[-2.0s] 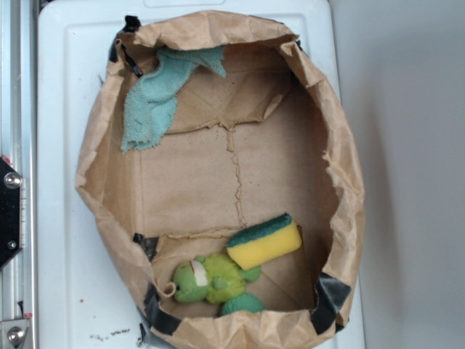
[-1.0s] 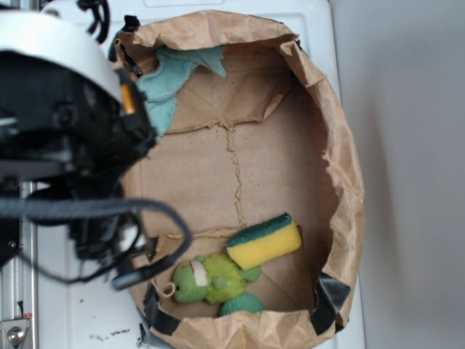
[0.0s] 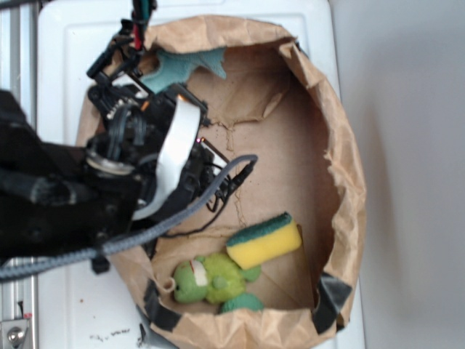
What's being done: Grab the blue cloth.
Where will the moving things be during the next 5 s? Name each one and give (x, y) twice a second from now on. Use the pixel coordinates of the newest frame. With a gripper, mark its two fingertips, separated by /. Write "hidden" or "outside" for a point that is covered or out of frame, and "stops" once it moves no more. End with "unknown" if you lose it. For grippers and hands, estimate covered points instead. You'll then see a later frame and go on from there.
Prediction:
blue cloth: (163, 93) (166, 93) (171, 92) (177, 91) (180, 90) (181, 90) (186, 89) (187, 89) (187, 89) (186, 89) (183, 89)
robot's right gripper: (183, 85)/(241, 134) (183, 84)/(240, 134) (197, 87)/(251, 136) (237, 78)/(293, 118) (228, 72)/(283, 110) (192, 60)/(250, 97) (199, 59)/(255, 88) (214, 67)/(254, 87) (218, 77)/(234, 85) (215, 78)/(232, 87) (194, 67)/(239, 89)

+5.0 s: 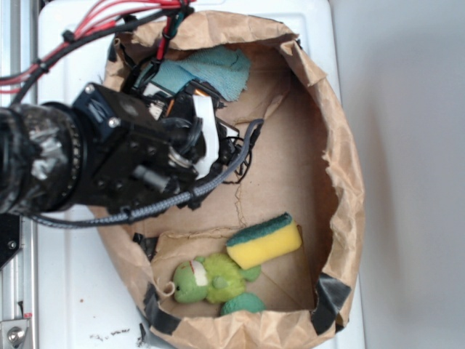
robot's right gripper: (194, 67)/(239, 89) (197, 64)/(255, 82) (219, 65)/(277, 77) (229, 66)/(274, 75) (237, 71)/(256, 76) (236, 72)/(252, 76) (233, 73)/(250, 78) (228, 70)/(247, 76) (210, 71)/(259, 79) (215, 69)/(276, 72) (232, 72)/(291, 67)

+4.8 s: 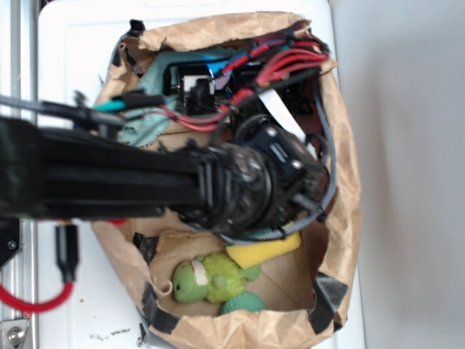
robot's right gripper: (225, 71)/(285, 69) (237, 72)/(296, 65) (251, 73)/(291, 68) (264, 71)/(281, 69) (259, 73)/(279, 71) (221, 82)/(266, 75) (196, 83)/(253, 66) (214, 84)/(268, 62) (210, 84)/(265, 63) (185, 67)/(245, 49) (175, 54)/(234, 34)

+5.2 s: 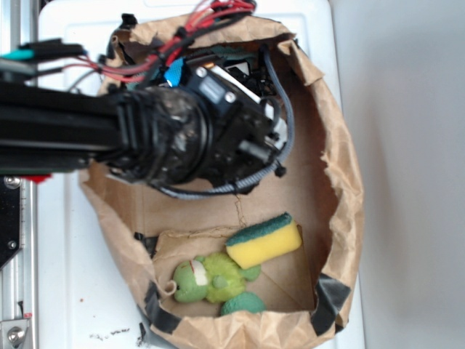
robot's right gripper: (176, 56)/(233, 35) (191, 71)/(243, 49) (208, 68)/(235, 56) (210, 65)/(225, 59) (208, 62)/(224, 57) (213, 59)/(230, 56) (210, 63)/(234, 61) (180, 62)/(238, 50) (166, 35)/(228, 21) (175, 41)/(234, 27) (188, 43)/(221, 35)

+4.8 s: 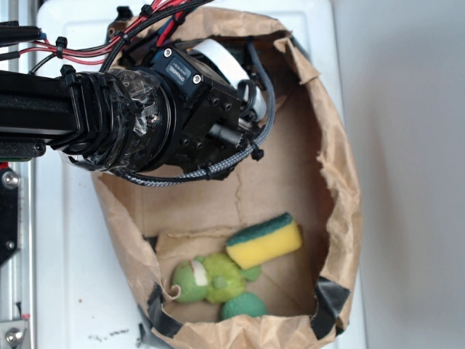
robot's right gripper: (183, 42)/(226, 32) (193, 43)/(213, 37) (195, 44)/(211, 40) (192, 44)/(209, 40) (198, 42)/(216, 39) (193, 41)/(223, 35) (183, 49)/(242, 33) (188, 50)/(247, 31) (200, 56)/(257, 37) (210, 58)/(254, 42) (221, 54)/(243, 47)

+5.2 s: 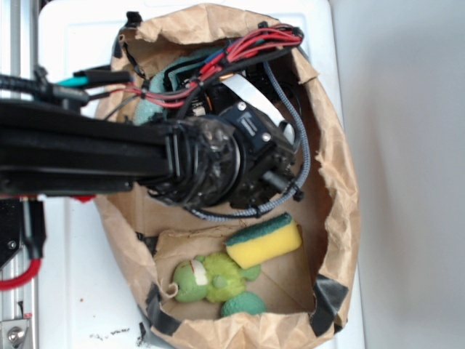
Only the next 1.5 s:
robot's right gripper: (223, 53)/(240, 47) (219, 54)/(235, 49) (227, 51)/(245, 50) (241, 50)/(259, 56)

